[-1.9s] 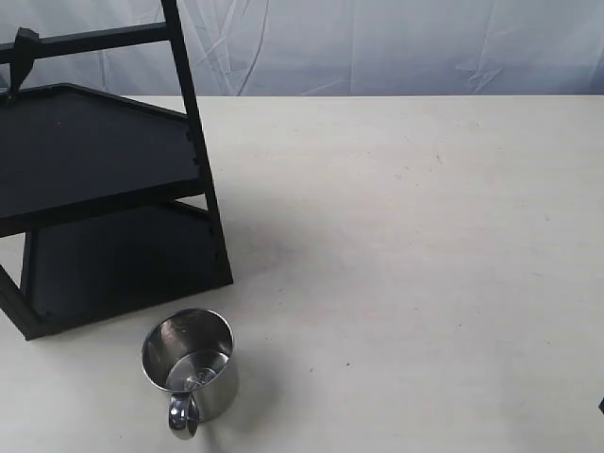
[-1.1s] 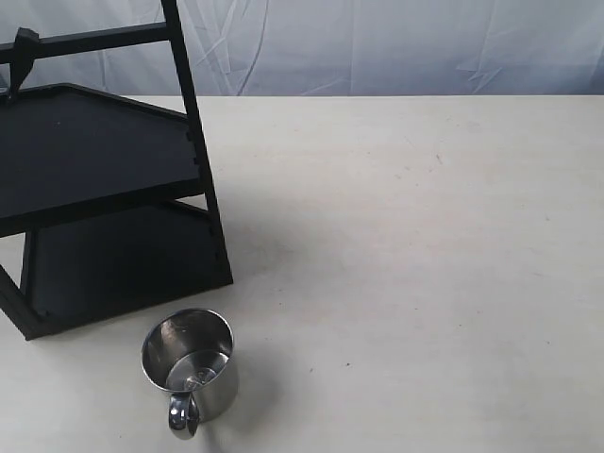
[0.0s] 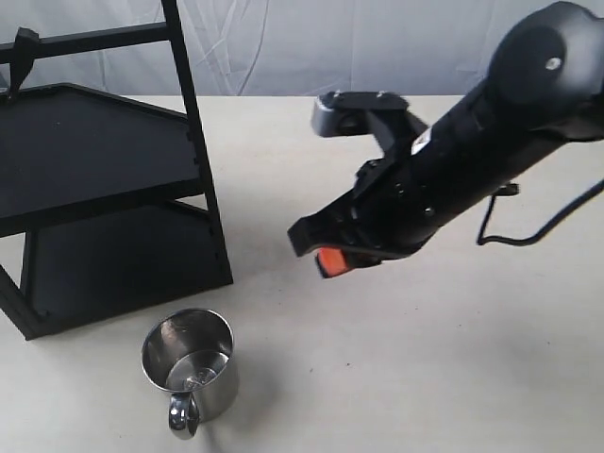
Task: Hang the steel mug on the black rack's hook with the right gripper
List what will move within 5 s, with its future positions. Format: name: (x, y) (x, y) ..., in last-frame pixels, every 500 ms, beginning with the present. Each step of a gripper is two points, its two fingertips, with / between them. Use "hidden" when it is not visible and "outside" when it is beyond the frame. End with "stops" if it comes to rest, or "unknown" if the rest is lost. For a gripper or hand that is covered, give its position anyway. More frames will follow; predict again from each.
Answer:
steel mug: (191, 368) (191, 368) (191, 368) (190, 375) (189, 407) (98, 407) (39, 365) (49, 308) (57, 253) (40, 203) (29, 161)
robot's right gripper: (327, 262)/(335, 260) (203, 310)/(249, 293) (210, 331)/(254, 314) (200, 351)/(241, 336) (224, 377)/(227, 377) (174, 414)/(178, 414) (82, 382)/(85, 384) (89, 303)/(91, 307) (104, 297)/(105, 300) (81, 275)/(81, 279) (45, 210)/(45, 214)

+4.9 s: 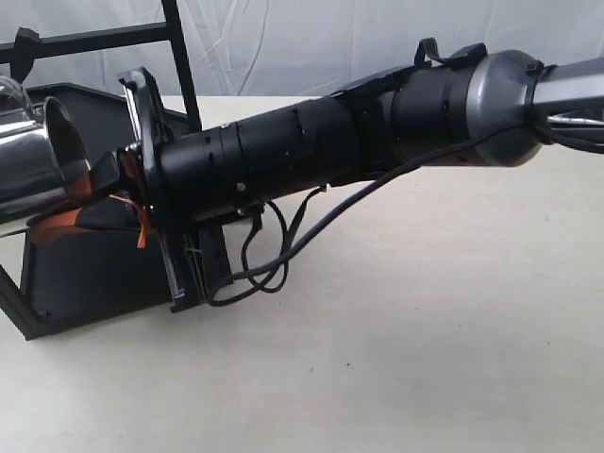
steel mug: (26, 162) (37, 157) (48, 152) (58, 148) (66, 153) (74, 159) (76, 160) (79, 160) (79, 160) (80, 160) (83, 164)
robot's right gripper: (45, 217)/(46, 222) (66, 201)/(66, 205) (81, 192)/(81, 195) (91, 199)/(91, 202) (101, 212)/(101, 215) (117, 216)/(117, 220) (123, 215)/(123, 218) (130, 217)/(130, 221) (130, 216)/(131, 220) (131, 221)/(132, 224) (137, 224)/(137, 227)

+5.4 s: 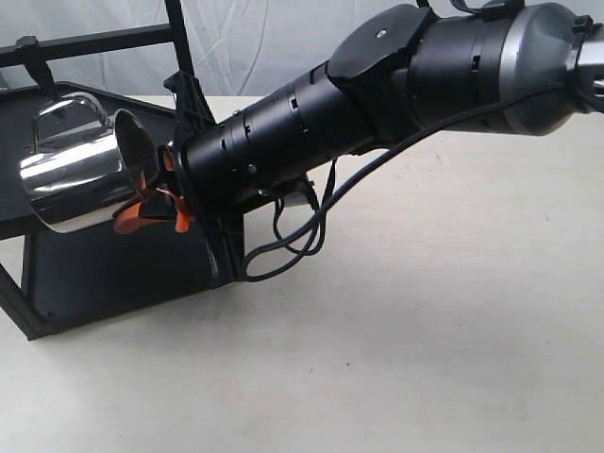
steel mug: (86, 167) (85, 167) (47, 168) (64, 167) (77, 172) stops
robot's right gripper: (141, 226)/(142, 230) (138, 230)/(139, 233) (156, 242)/(170, 282) (160, 251)/(180, 303) (210, 255)/(236, 302) (360, 258)/(360, 258) (407, 182)/(407, 182) (452, 124)/(452, 124) (564, 177)/(564, 177) outside outside

